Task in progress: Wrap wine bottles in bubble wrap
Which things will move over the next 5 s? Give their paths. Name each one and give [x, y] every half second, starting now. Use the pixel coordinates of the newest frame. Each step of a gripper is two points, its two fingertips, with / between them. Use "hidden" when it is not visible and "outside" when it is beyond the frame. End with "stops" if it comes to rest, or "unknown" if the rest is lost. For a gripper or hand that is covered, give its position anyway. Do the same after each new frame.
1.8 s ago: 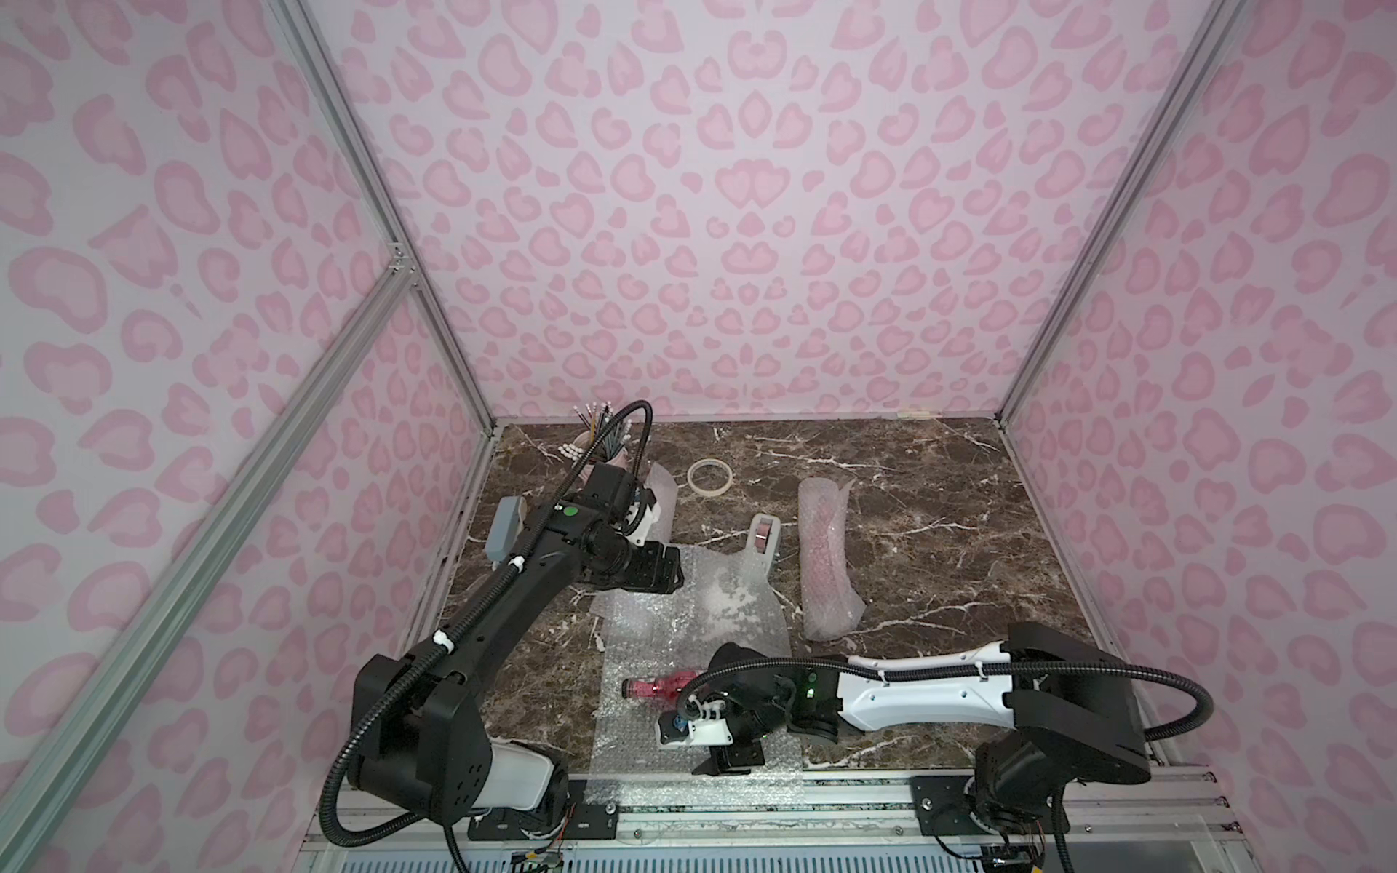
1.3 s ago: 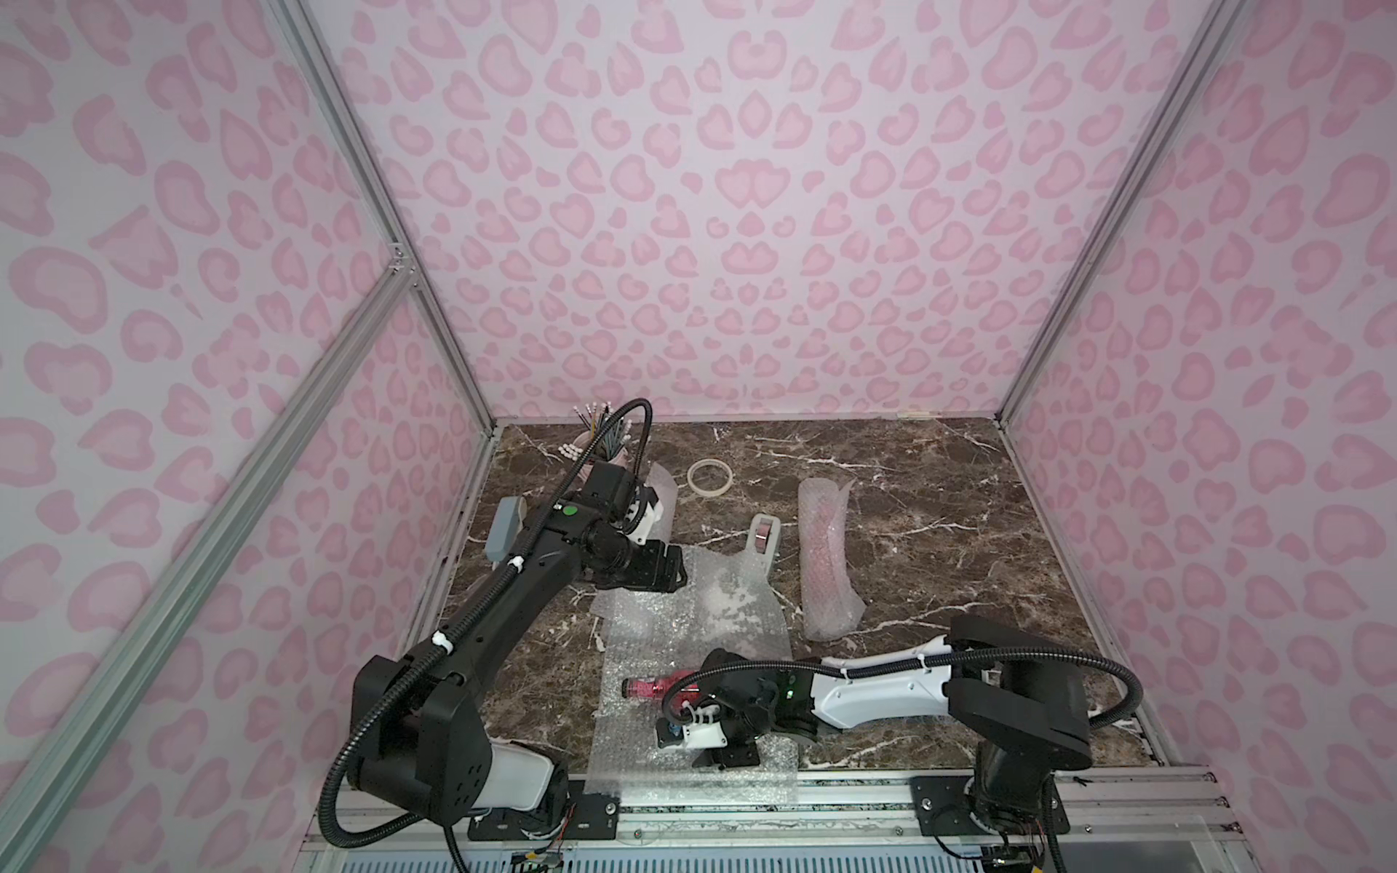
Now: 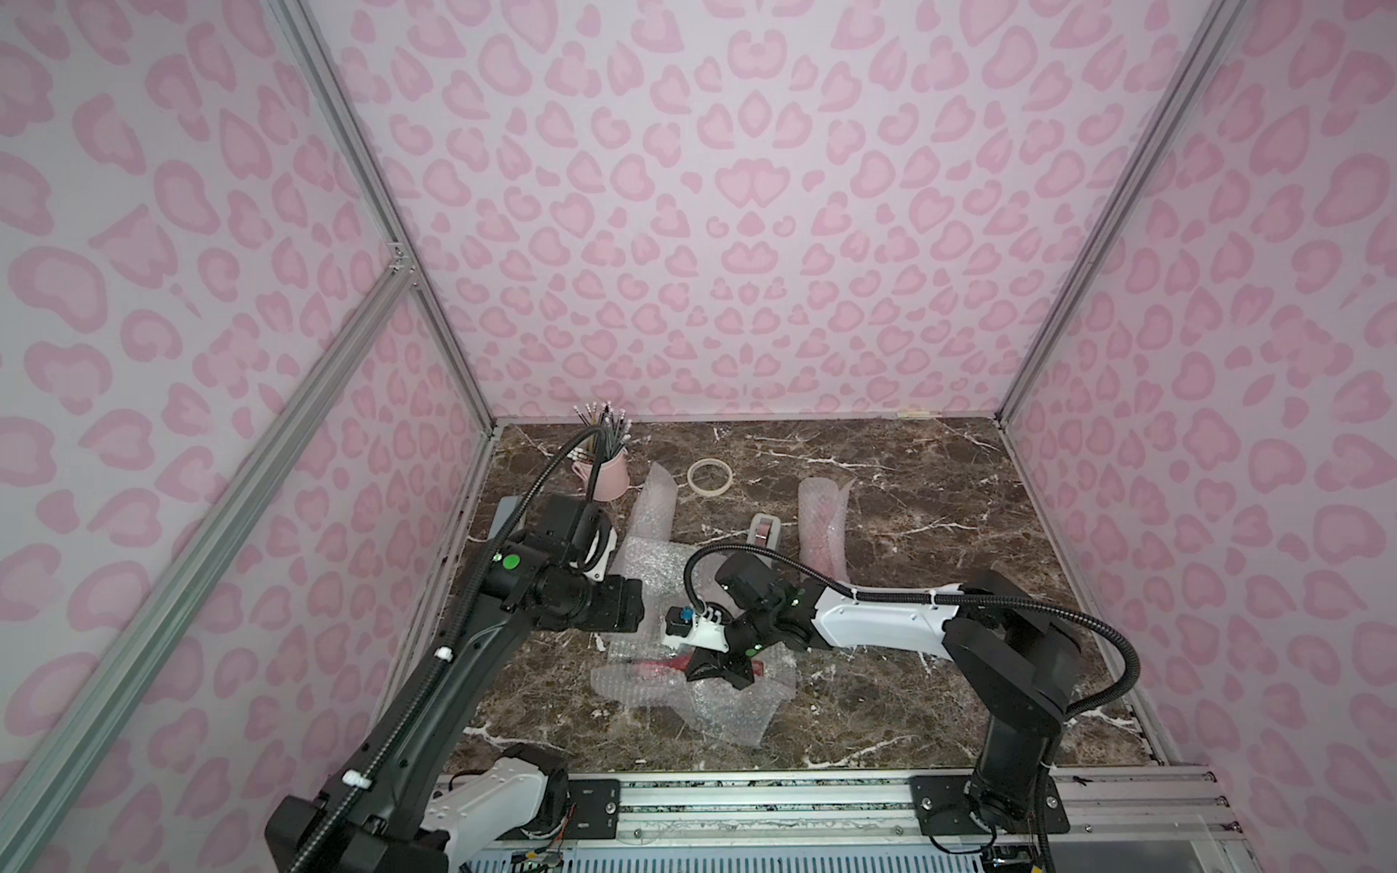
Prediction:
red wine bottle: [698, 668] [698, 663] [699, 663] [701, 666] [702, 665] [699, 663] [695, 666] [689, 681] [698, 698] [705, 721] [705, 727]
clear bubble wrap sheet: [696, 642] [698, 637] [699, 632] [701, 626] [702, 625] [700, 623] [698, 623] [695, 635] [704, 654] [712, 681] [712, 683]
robot's left gripper: [588, 616]/[642, 616] [600, 688]/[649, 672] [628, 642]/[644, 639] [635, 633]/[641, 632] [638, 628]/[645, 627] [621, 619]/[644, 616] [590, 593]/[639, 605] [634, 629]/[659, 671] [629, 634]/[652, 684] [634, 634]/[654, 685] [641, 632]/[660, 685]
robot's right gripper: [685, 677]/[685, 676] [688, 666]/[688, 663] [686, 665]/[686, 653] [715, 654]/[719, 614] [746, 759]/[736, 696] [701, 699]/[697, 647] [701, 696]/[698, 651] [695, 703]/[691, 666] [710, 716]/[704, 671] [723, 746]/[715, 697] [728, 740]/[721, 687]

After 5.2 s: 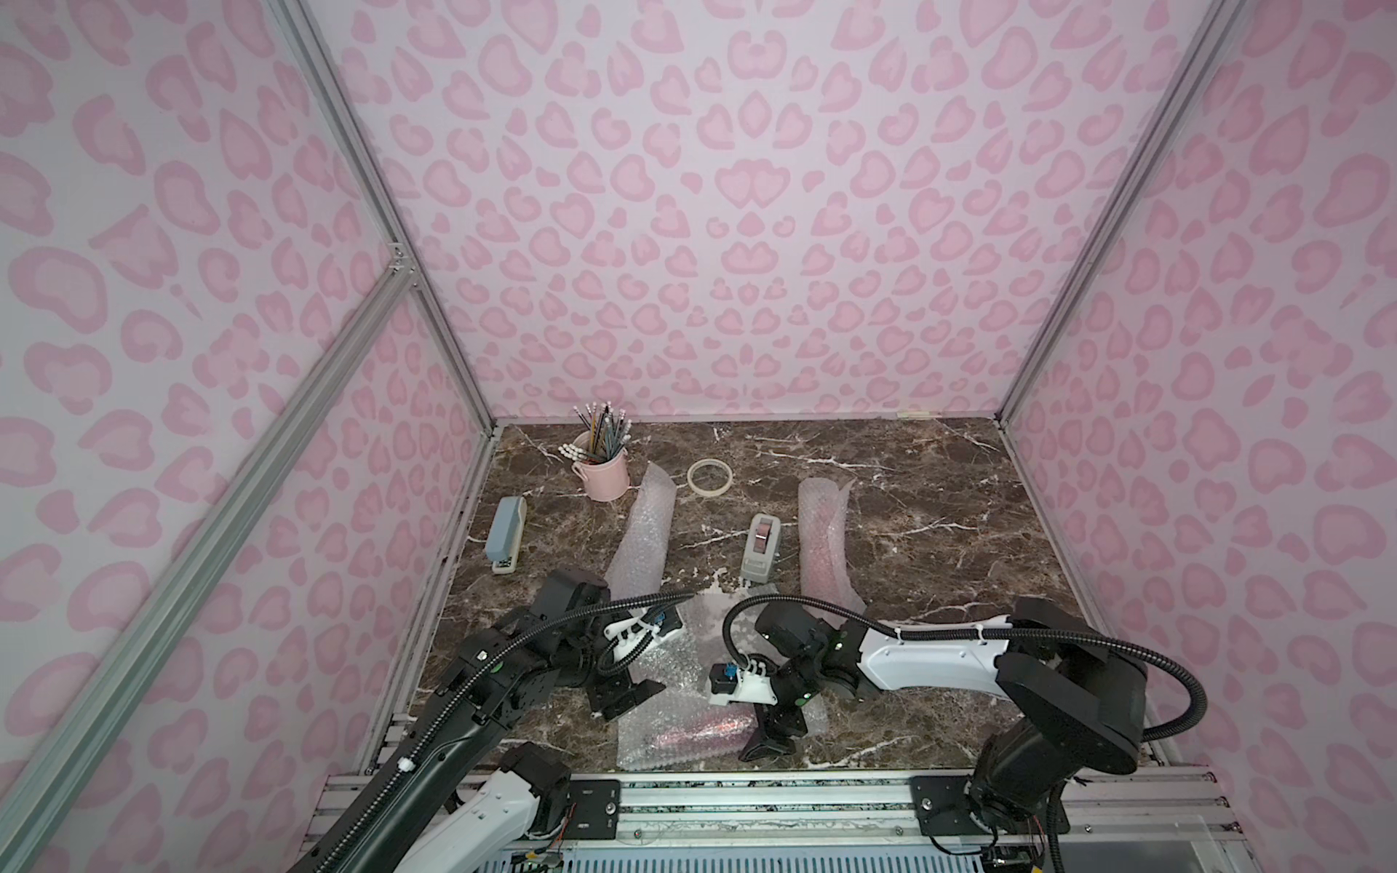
red wine bottle: [705, 729] [704, 732] [703, 731] [705, 722] [708, 713] [709, 709] [711, 706] [715, 700] [716, 695] stops
robot's left gripper: [644, 634]/[662, 687] [660, 663]/[666, 720] [677, 679]/[667, 739] [704, 679]/[697, 736] [708, 677]/[707, 722] [710, 686]/[708, 724] [710, 686]/[711, 724] [699, 687]/[703, 722] [698, 684]/[706, 715] stops
robot's right gripper: [742, 759]/[732, 708] [736, 755]/[730, 724] [733, 737]/[732, 714] [731, 716]/[733, 700] [731, 712]/[733, 698] [733, 711]/[735, 674] [755, 688]/[768, 651] [783, 666]/[802, 610] [776, 752]/[773, 681] [748, 722]/[737, 667] [732, 696]/[726, 653]

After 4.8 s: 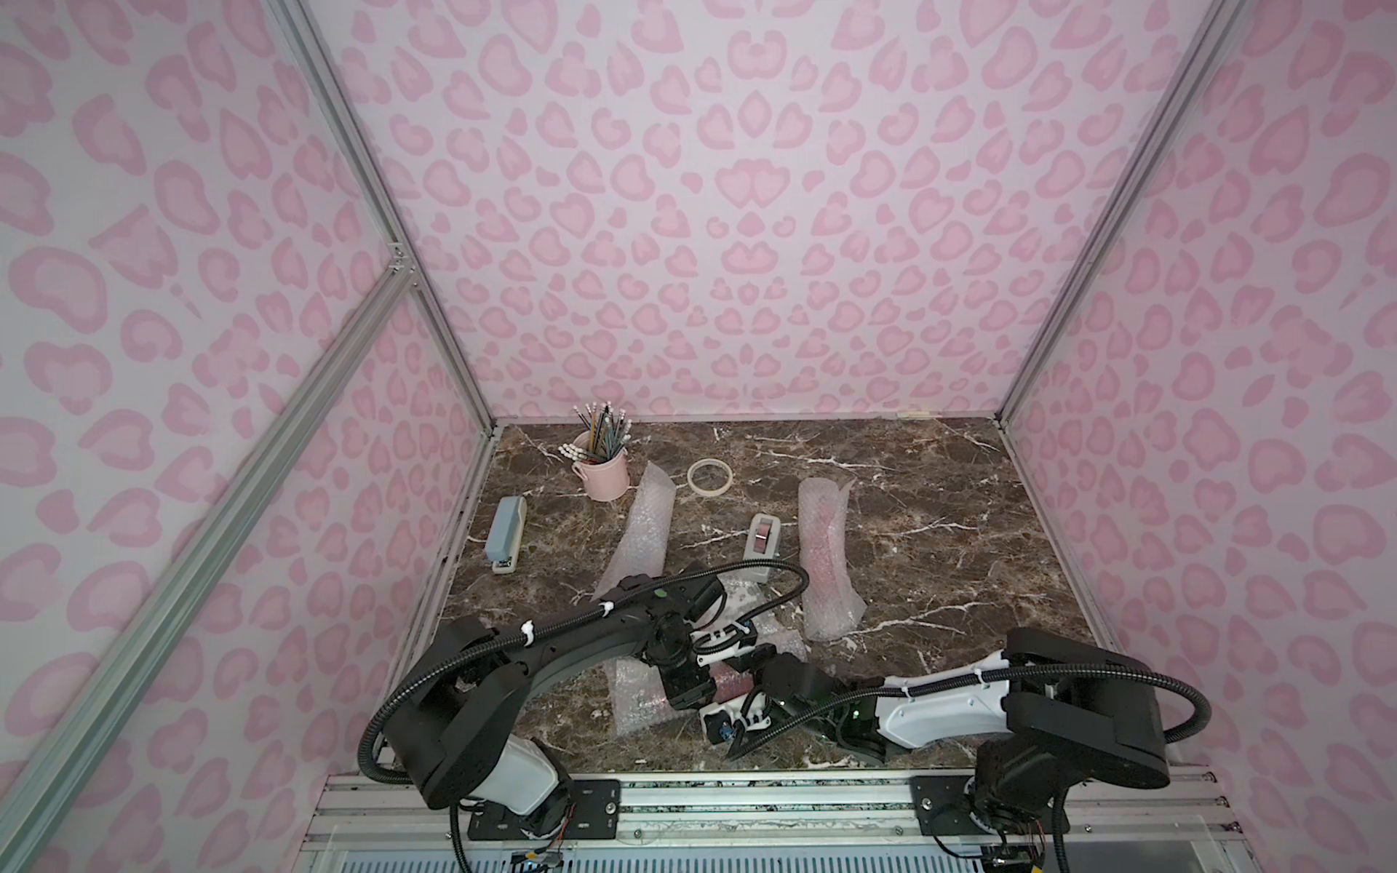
robot's left gripper: [698, 679]/[707, 709] [705, 674]/[715, 704] [700, 666]/[711, 707] [679, 633]/[695, 691] [624, 614]/[651, 674] [666, 665]/[663, 734] [692, 653]/[681, 711] [690, 659]/[683, 696] [686, 661]/[683, 697] [684, 668]/[687, 704] [690, 673]/[697, 703]
robot's right gripper: [734, 703]/[726, 655] [741, 690]/[737, 647] [736, 685]/[732, 655] [730, 689]/[726, 657] [717, 699]/[716, 667] [704, 698]/[708, 682] [711, 698]/[716, 688] [712, 701]/[718, 686] [725, 674]/[740, 647] [781, 649]/[798, 600] [765, 731]/[765, 663]

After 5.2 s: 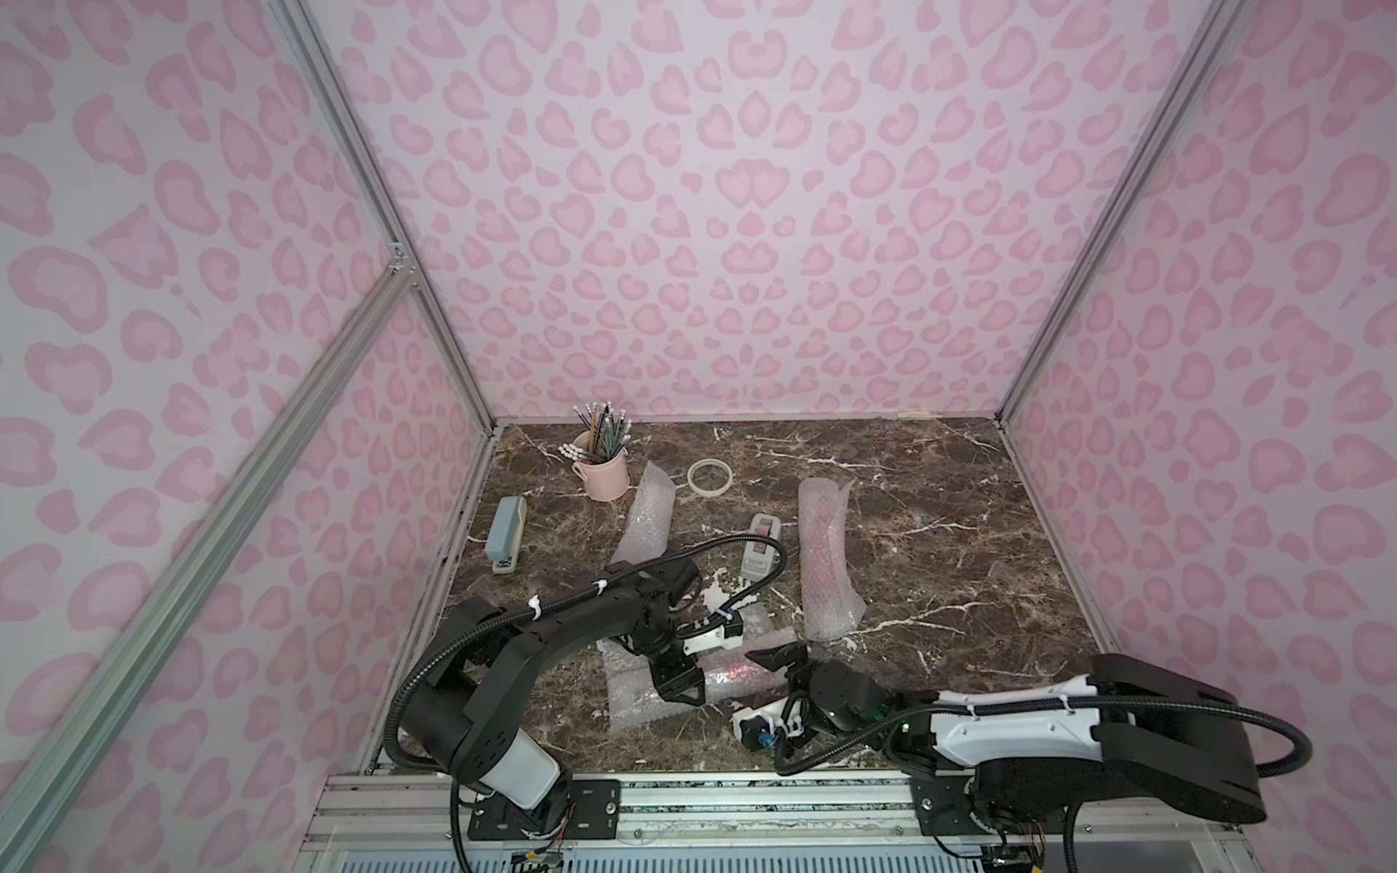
robot's left gripper: [694, 676]/[702, 704] [694, 672]/[704, 700] [691, 660]/[702, 699] [654, 619]/[672, 678] [643, 634]/[660, 694] [648, 587]/[679, 640] [648, 533]/[695, 566] [718, 548]/[747, 552] [751, 551]/[770, 549] [760, 554]/[774, 552] [763, 555]/[771, 553]
robot's right gripper: [752, 715]/[747, 656] [733, 681]/[728, 637] [726, 680]/[720, 649] [722, 689]/[718, 656] [724, 704]/[731, 683] [719, 694]/[740, 657] [743, 639]/[768, 605] [779, 531]/[811, 524] [773, 532]/[795, 533] [772, 542]/[792, 543] [771, 541]/[786, 541]

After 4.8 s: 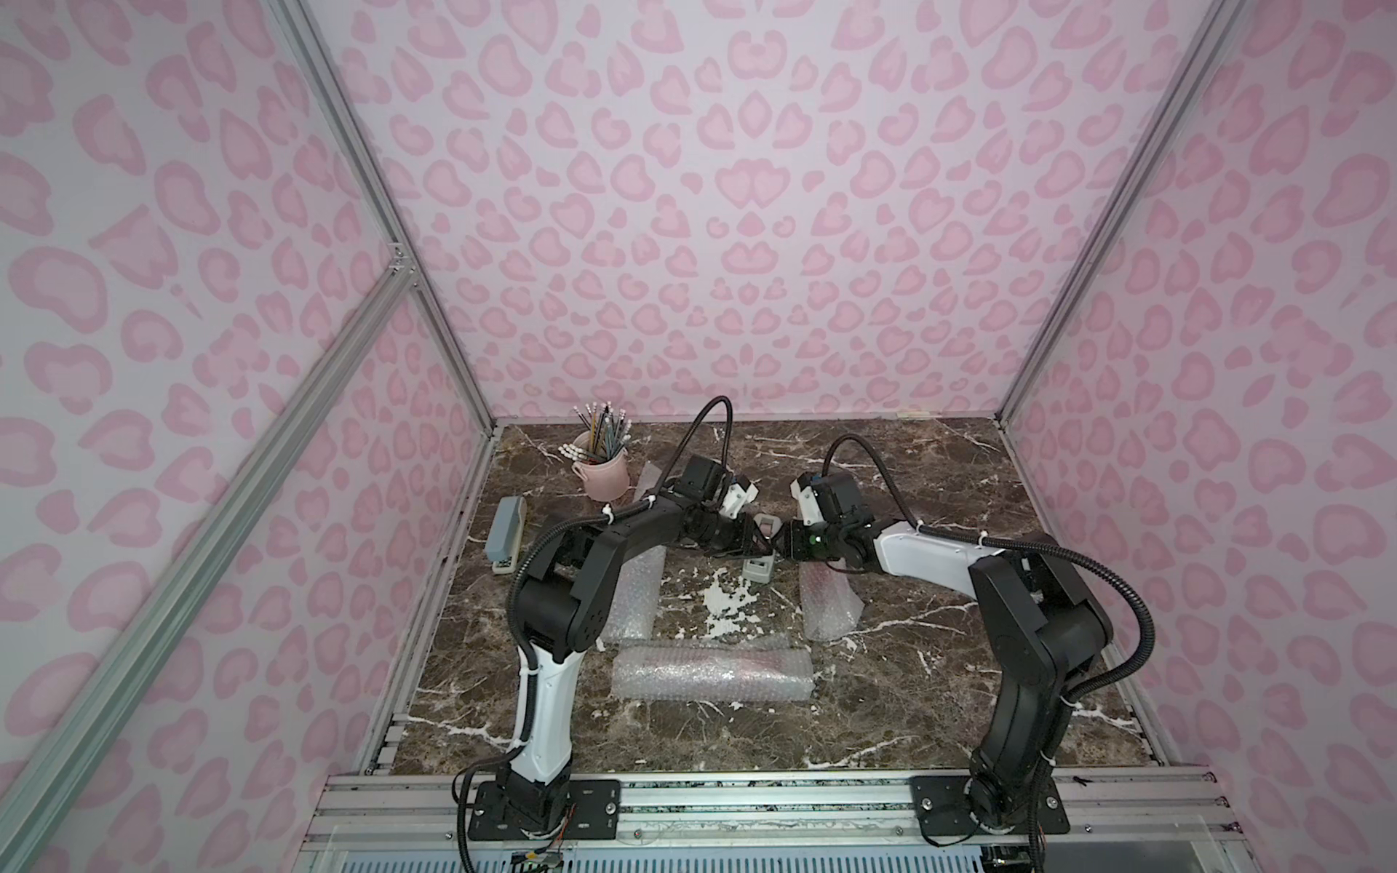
robot's left gripper: [764, 555]/[773, 553] [765, 555]/[765, 555] [762, 555]/[763, 555] [757, 589]/[758, 589] [750, 607]/[751, 607] [737, 587]/[738, 587] [685, 575]/[685, 575] [659, 592]/[660, 592] stops
robot's right gripper: [772, 542]/[789, 543] [770, 541]/[785, 541] [768, 539]/[780, 539] [767, 538]/[779, 538] [768, 538]/[780, 538] [765, 524]/[792, 519] [714, 617]/[737, 585] [708, 660]/[720, 634] [708, 685]/[713, 664] [707, 689]/[711, 671] [706, 699]/[710, 673]

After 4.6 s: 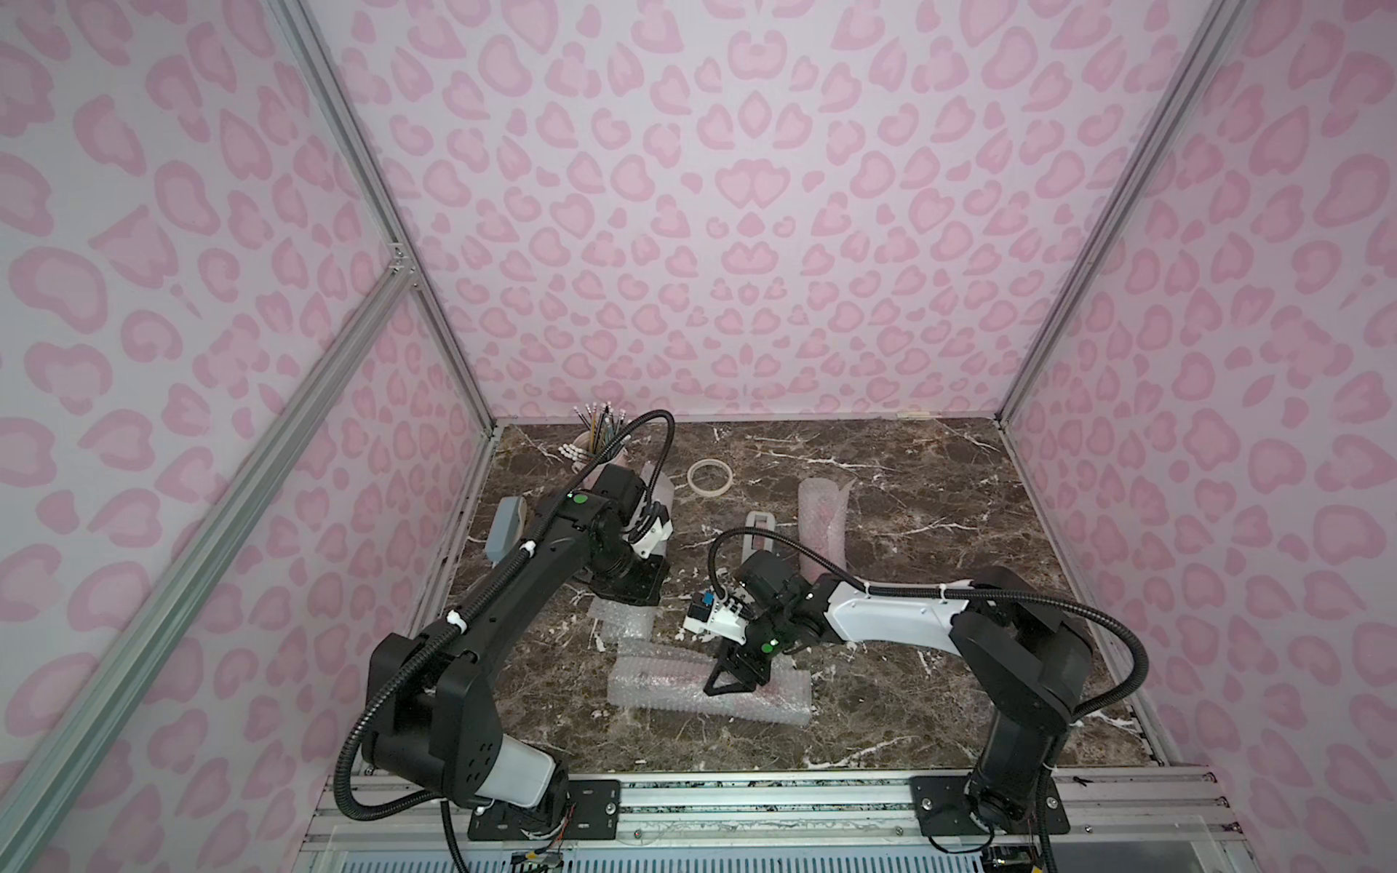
robot's left gripper: [657, 601]/[658, 601] [664, 606]/[664, 606] [678, 637]/[679, 637] [698, 653]/[699, 652] [696, 673]/[697, 672] [698, 673]/[699, 673] [708, 652]/[708, 652] [716, 661]/[717, 660] [711, 665]/[712, 665] [704, 674]/[705, 674] [702, 685]/[703, 684]
robot's right gripper: [708, 691]/[713, 669] [711, 689]/[716, 663] [717, 680]/[723, 654] [717, 683]/[723, 657] [716, 685]/[723, 658] [716, 688]/[723, 659] [716, 687]/[723, 659] [716, 688]/[723, 660] [715, 689]/[722, 660] [712, 694]/[720, 662] [713, 687]/[726, 644]

